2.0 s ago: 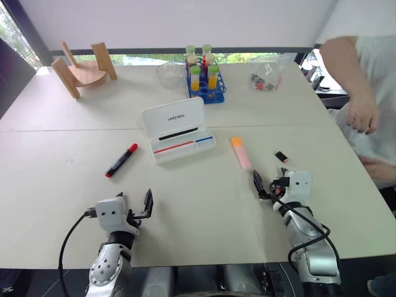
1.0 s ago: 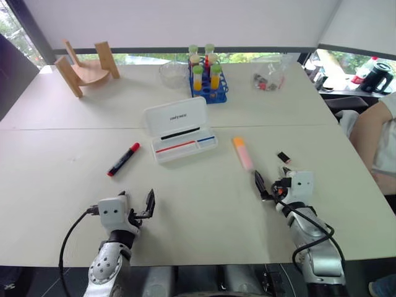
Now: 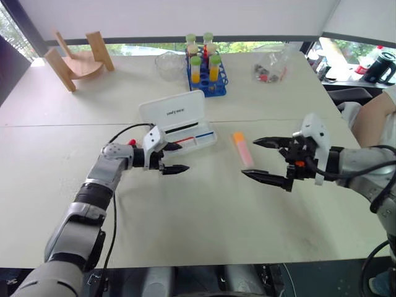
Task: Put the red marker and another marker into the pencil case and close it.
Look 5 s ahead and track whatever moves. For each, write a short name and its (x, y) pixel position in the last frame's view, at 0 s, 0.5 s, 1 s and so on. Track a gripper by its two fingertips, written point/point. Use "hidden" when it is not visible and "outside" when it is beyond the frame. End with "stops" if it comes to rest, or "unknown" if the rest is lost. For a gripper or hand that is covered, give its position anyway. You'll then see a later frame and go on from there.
translucent white pencil case: (178, 125) (177, 137) (175, 154) (171, 156) (173, 150) (173, 149) (173, 149) (174, 149) (171, 154) (170, 162) (170, 166)
black marker with red cap: (120, 157) (120, 157) (121, 157) (120, 156) (122, 155) (123, 152) (132, 137) (141, 123) (177, 151) (175, 165) (172, 172)
left gripper: (183, 147)/(189, 168) (178, 164)/(182, 170) (174, 183)/(176, 186) (164, 173)/(168, 199) (104, 148)/(122, 166) (101, 151)/(121, 160) (119, 137)/(132, 144) (137, 124)/(143, 129) (177, 148)/(180, 153) (173, 159)/(175, 168) (169, 160)/(171, 179)
right gripper: (241, 171)/(252, 142) (240, 161)/(252, 131) (234, 157)/(246, 127) (230, 156)/(242, 126) (228, 158)/(238, 127) (226, 156)/(236, 127) (225, 156)/(235, 127) (223, 156)/(234, 126) (223, 156)/(234, 126) stops

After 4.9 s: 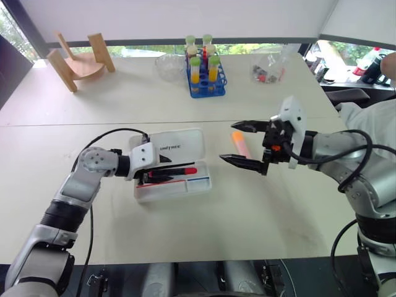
orange highlighter: (241, 148) (241, 148) (239, 148) (237, 146) (193, 171) (156, 191) stops
left gripper: (172, 161)/(174, 178) (155, 155)/(162, 181) (134, 157)/(146, 188) (117, 167)/(131, 195) (112, 169)/(124, 198) (108, 171)/(118, 202) (109, 167)/(120, 197) (115, 157)/(127, 188) (120, 153)/(132, 183) (116, 157)/(129, 188) (113, 157)/(128, 186)
right gripper: (219, 156)/(231, 126) (224, 150)/(241, 130) (227, 152)/(245, 139) (235, 153)/(243, 146) (194, 177)/(197, 166) (160, 198)/(158, 184) (166, 197)/(162, 170) (184, 174)/(187, 145) (172, 172)/(175, 155) (150, 180)/(148, 175) (144, 187)/(143, 184)

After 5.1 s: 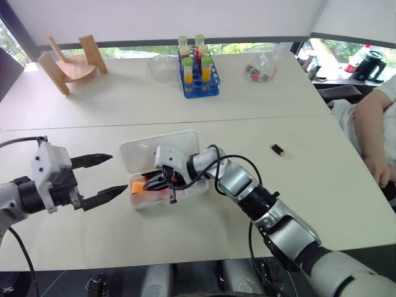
translucent white pencil case: (165, 169) (166, 169) (167, 168) (167, 168) (167, 169) (166, 169) (166, 169) (166, 169) (167, 168) (168, 168) (174, 186)
black marker with red cap: (167, 173) (168, 172) (170, 172) (170, 172) (169, 172) (168, 173) (168, 173) (169, 173) (170, 172) (171, 172) (176, 184)
orange highlighter: (155, 191) (156, 193) (158, 196) (158, 196) (157, 196) (157, 197) (157, 197) (157, 197) (158, 196) (158, 196) (166, 207)
small black eraser: (278, 150) hidden hidden (273, 151) (258, 150) (244, 150) (210, 172) (193, 185) (194, 187) (195, 188) (202, 191)
left gripper: (113, 157)/(128, 186) (114, 156)/(129, 185) (115, 155)/(131, 185) (118, 154)/(134, 183) (121, 152)/(137, 181) (124, 150)/(140, 178) (124, 150)/(140, 178) (125, 152)/(139, 177) (129, 144)/(137, 157) (134, 136)/(136, 137) (155, 169)/(157, 170)
right gripper: (143, 189)/(143, 186) (162, 164)/(161, 161) (181, 139)/(180, 136) (222, 131)/(222, 128) (228, 140)/(228, 137) (233, 150)/(233, 146) (207, 176)/(205, 167) (196, 189)/(192, 171) (207, 176)/(209, 153) (218, 163)/(225, 134) (225, 165)/(233, 137)

